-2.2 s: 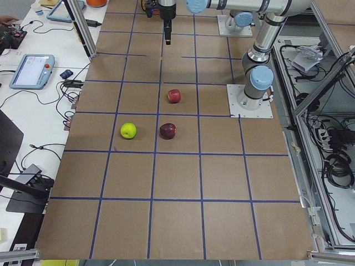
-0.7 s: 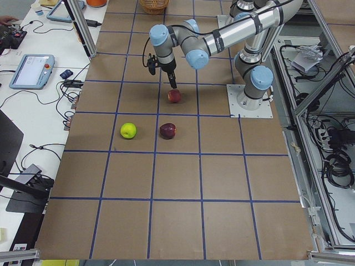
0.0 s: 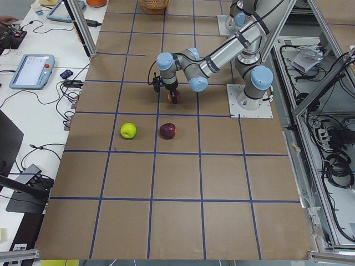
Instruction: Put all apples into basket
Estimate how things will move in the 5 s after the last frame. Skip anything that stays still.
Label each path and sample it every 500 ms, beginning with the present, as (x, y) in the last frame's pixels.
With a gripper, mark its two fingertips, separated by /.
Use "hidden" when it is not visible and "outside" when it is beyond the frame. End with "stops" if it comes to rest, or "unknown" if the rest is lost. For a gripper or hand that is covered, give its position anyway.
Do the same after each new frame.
red apple: (174, 96) (174, 95) (172, 89) (170, 82) (168, 68) (168, 47) (169, 47) hidden hidden hidden hidden
robot's left gripper: (176, 103)/(174, 91) (175, 101)/(173, 89) (175, 100)/(173, 87) (173, 96)/(171, 85) (167, 68)/(165, 58) (170, 51)/(168, 42) (171, 51)/(169, 41) (161, 58)/(160, 46) (161, 93)/(160, 82) (168, 127)/(167, 113) (170, 135)/(168, 121)
robot's right gripper: outside outside outside outside outside outside outside outside (164, 8)/(166, 1) (164, 35)/(165, 27) (170, 51)/(169, 43)

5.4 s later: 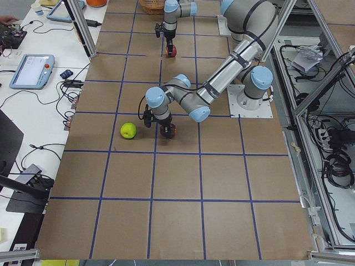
red apple: (171, 51) (164, 31) (158, 10) hidden hidden hidden hidden hidden hidden hidden hidden
dark red apple: (168, 131) (164, 119) (160, 107) (157, 81) (159, 55) (163, 46) (164, 49) (165, 50) hidden hidden (164, 48)
robot's left gripper: (170, 136)/(169, 123) (170, 136)/(169, 122) (165, 125)/(165, 112) (158, 86)/(157, 75) (162, 56)/(160, 46) (167, 51)/(166, 42) (163, 54)/(162, 44) (154, 61)/(153, 49) (142, 98)/(144, 84) (130, 122)/(134, 109) (126, 130)/(131, 118)
robot's right gripper: (170, 56)/(169, 49) (168, 51)/(167, 45) (155, 17)/(156, 12) outside outside outside outside outside (159, 13)/(161, 7) (161, 32)/(164, 26) (161, 45)/(164, 38)

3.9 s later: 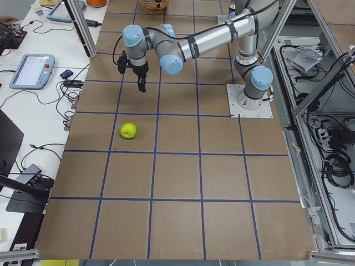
green apple: (128, 131) (128, 131) (128, 131) (128, 128) (128, 123) (128, 119) (133, 86) (139, 59) (149, 55) (158, 52) (157, 52)
robot's left gripper: (145, 90)/(145, 77) (131, 119)/(136, 106) (126, 129)/(132, 117) (127, 133)/(132, 121) (127, 135)/(132, 123) (126, 124)/(131, 115) (131, 91)/(134, 82) (140, 56)/(141, 48) (152, 51)/(153, 43) (158, 56)/(158, 46) (153, 53)/(153, 43)
robot's right gripper: (159, 8)/(161, 3) (160, 29)/(164, 23) (161, 43)/(164, 37) (162, 49)/(164, 43) (165, 54)/(167, 47) (166, 51)/(167, 44) (156, 21)/(157, 15) outside stops

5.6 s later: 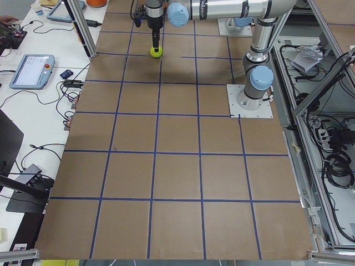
robot's left gripper: (157, 52)/(157, 41) (163, 46)/(163, 35) (166, 46)/(166, 36) stops
robot's right gripper: (154, 19)/(157, 13) (154, 38)/(157, 32) (155, 51)/(157, 46) (155, 53)/(155, 46) (156, 55)/(156, 48) (156, 54)/(156, 48) (151, 31)/(152, 26) (152, 4)/outside (156, 2)/outside (157, 0)/outside outside

